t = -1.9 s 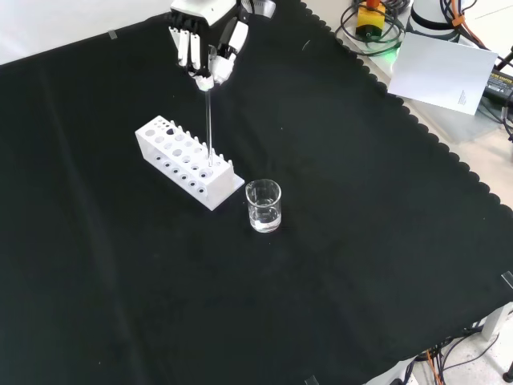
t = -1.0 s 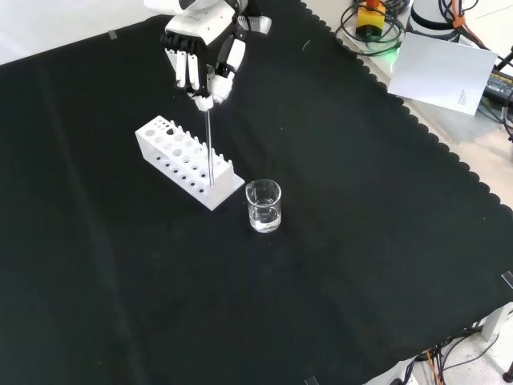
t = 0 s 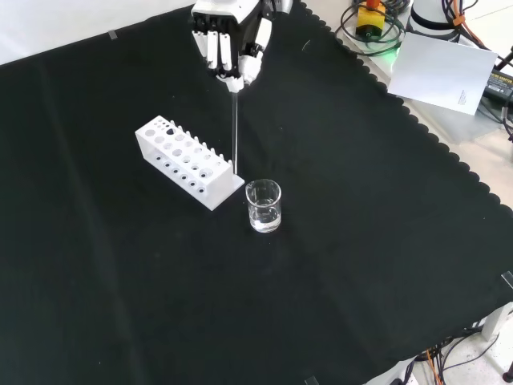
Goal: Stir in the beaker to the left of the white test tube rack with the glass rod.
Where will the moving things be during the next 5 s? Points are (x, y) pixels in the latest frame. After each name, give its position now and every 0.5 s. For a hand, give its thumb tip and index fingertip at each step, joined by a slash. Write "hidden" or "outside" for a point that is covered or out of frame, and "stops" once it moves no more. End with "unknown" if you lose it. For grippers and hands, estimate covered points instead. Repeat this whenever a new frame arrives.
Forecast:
glass stirring rod: (235, 115) (240, 111) (248, 113) (261, 120) (263, 125) (260, 136) (252, 150) (253, 161) (259, 171) (254, 171) (257, 167)
five-fingered robot hand: (245, 77)/(236, 86) (252, 71)/(242, 79) (260, 73)/(250, 82) (273, 79)/(263, 87) (275, 85)/(265, 94) (269, 97)/(261, 107) (260, 111)/(251, 122) (259, 125)/(251, 136) (265, 138)/(257, 149) (259, 139)/(251, 150) (262, 134)/(254, 144)

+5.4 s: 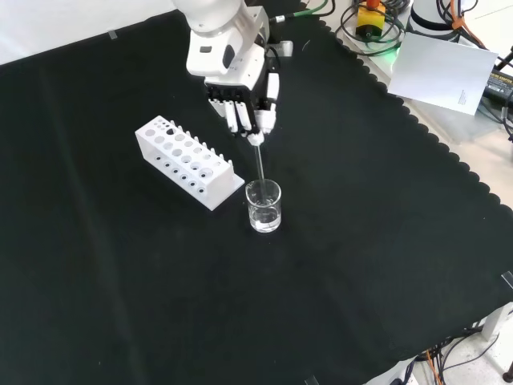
glass stirring rod: (259, 163) (254, 171) (248, 175) (250, 169) (258, 170) (258, 178) (251, 177) (249, 168) (259, 168) (256, 170) (248, 168)
five-fingered robot hand: (265, 129)/(256, 140) (258, 138)/(250, 149) (251, 144)/(243, 154) (253, 138)/(245, 148) (261, 139)/(254, 149) (261, 146)/(254, 157) (254, 145)/(246, 156) (251, 135)/(244, 145) (262, 137)/(255, 148) (259, 139)/(251, 150) (249, 137)/(242, 148)

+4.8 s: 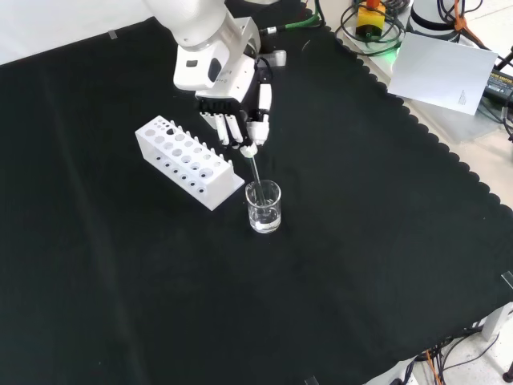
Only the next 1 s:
glass stirring rod: (255, 172) (239, 164) (252, 158)
five-fingered robot hand: (256, 140)/(249, 151) (237, 132)/(230, 143) (252, 124)/(245, 135)

